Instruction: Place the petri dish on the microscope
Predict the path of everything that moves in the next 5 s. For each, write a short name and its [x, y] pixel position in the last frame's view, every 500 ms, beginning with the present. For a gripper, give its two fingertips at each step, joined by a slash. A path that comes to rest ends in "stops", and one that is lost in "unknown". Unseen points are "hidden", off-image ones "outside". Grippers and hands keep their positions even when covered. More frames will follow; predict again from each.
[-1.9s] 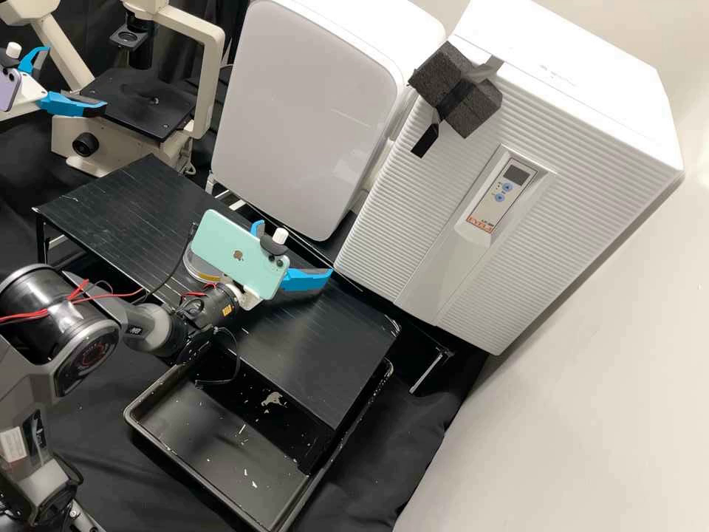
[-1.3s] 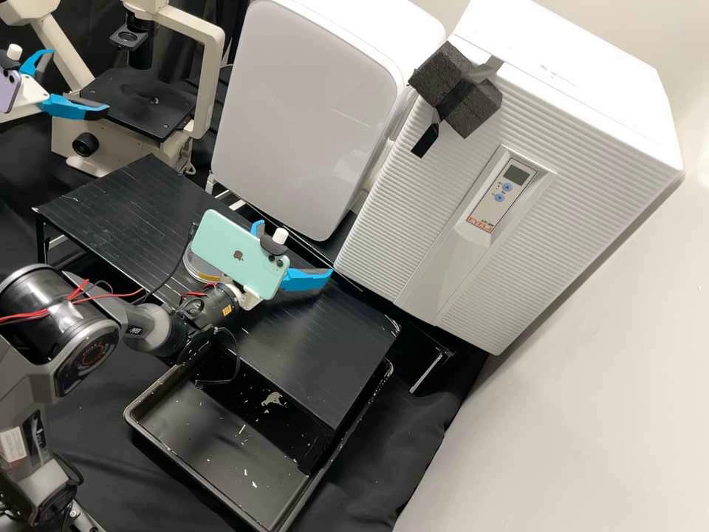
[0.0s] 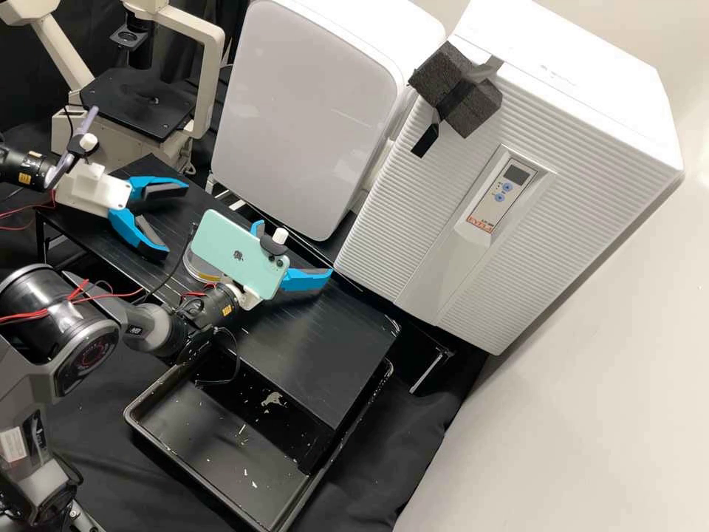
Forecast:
clear petri dish lid: [211, 258] [211, 258] [211, 258] [214, 258] [216, 258] [216, 258] [216, 258] [217, 258] [217, 258] [203, 246] [181, 201]
clear petri dish base: [211, 263] [211, 263] [211, 263] [214, 263] [216, 263] [216, 263] [216, 263] [217, 263] [217, 263] [203, 251] [185, 229]
left gripper: [168, 253]/[188, 186] [175, 265]/[197, 199] [183, 277]/[206, 212] [196, 283]/[221, 219] [203, 286]/[227, 223] [204, 289]/[228, 226] [203, 291]/[227, 229] [205, 289]/[224, 236] [206, 288]/[223, 239] [203, 271]/[218, 223] [187, 222]/[191, 174]

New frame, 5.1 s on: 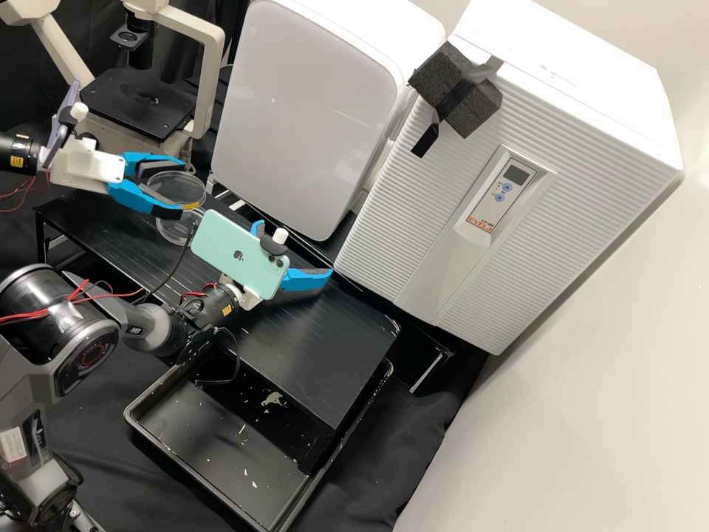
clear petri dish lid: [176, 191] [181, 198] [185, 206] [186, 214] [182, 218] stops
left gripper: [183, 211]/[185, 163] [186, 218]/[191, 171] [189, 225]/[197, 178] [189, 232]/[199, 186] [186, 235]/[197, 192] [185, 241]/[195, 190] [183, 249]/[193, 188] [184, 249]/[194, 188] [185, 249]/[196, 189] stops

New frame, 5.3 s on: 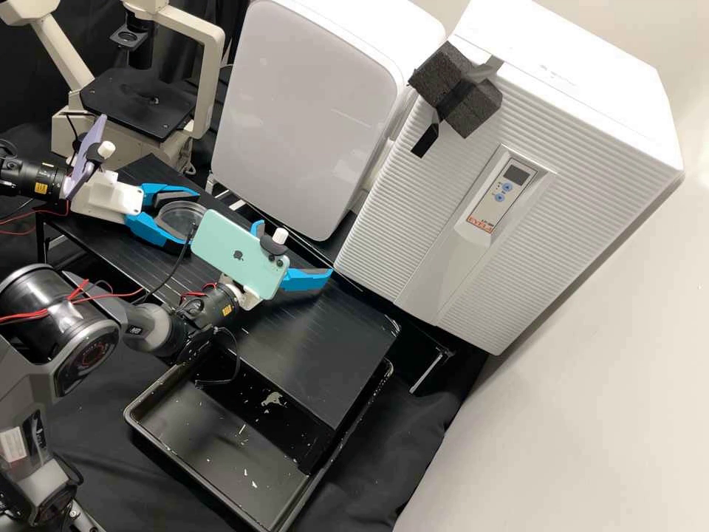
clear petri dish lid: [183, 219] [181, 204] [178, 191] [179, 203] [179, 204] stops
left gripper: [188, 243]/[199, 195] [190, 227]/[195, 178] [192, 215]/[193, 165] [191, 225]/[194, 177] [191, 226]/[194, 178] [189, 229]/[191, 175] [187, 233]/[187, 172] [188, 218]/[184, 156] [189, 203]/[181, 141] [189, 204]/[180, 142] [189, 209]/[178, 146]

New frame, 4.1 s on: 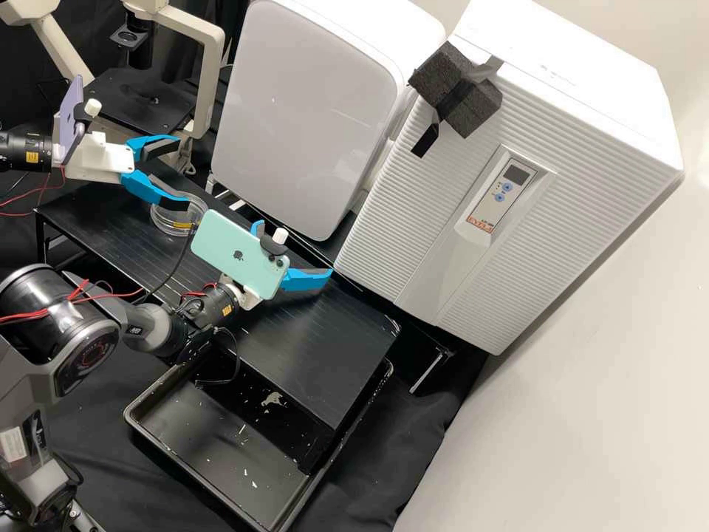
left gripper: [189, 201]/[181, 140] [189, 205]/[179, 143] [189, 210]/[178, 146] [185, 211]/[175, 143] [184, 219]/[178, 149] [183, 231]/[179, 159] [186, 236]/[182, 165] [187, 235]/[184, 165] [189, 231]/[185, 167] stops

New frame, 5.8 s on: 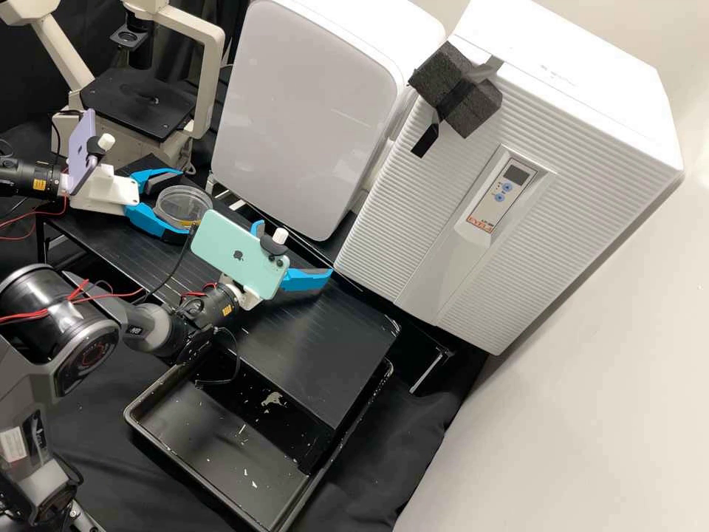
clear petri dish lid: [184, 205] [184, 205] [184, 205] [185, 204] [181, 197] [164, 169] [139, 134] [122, 115] [131, 98] [137, 94] [140, 91]
clear petri dish base: [184, 208] [184, 208] [184, 208] [185, 207] [181, 201] [164, 172] [139, 138] [122, 119] [131, 101] [137, 97] [140, 95]
left gripper: [189, 232]/[184, 173] [189, 231]/[185, 174] [191, 226]/[189, 178] [192, 225]/[189, 180] [191, 218]/[186, 172] [180, 189]/[167, 145] [159, 152]/[137, 112] [146, 131]/[117, 94] [154, 112]/[120, 79] [161, 109]/[126, 75] [165, 107]/[129, 72]

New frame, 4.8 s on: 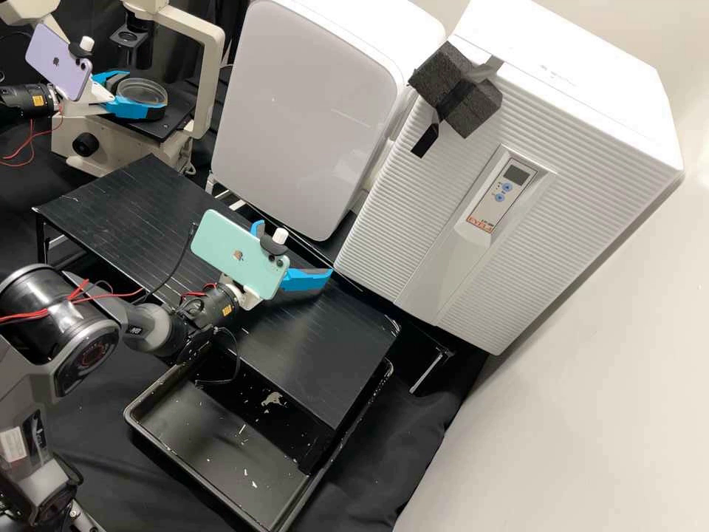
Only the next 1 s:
left gripper: [165, 108]/[130, 73] [164, 106]/[129, 71] [157, 106]/[113, 67]

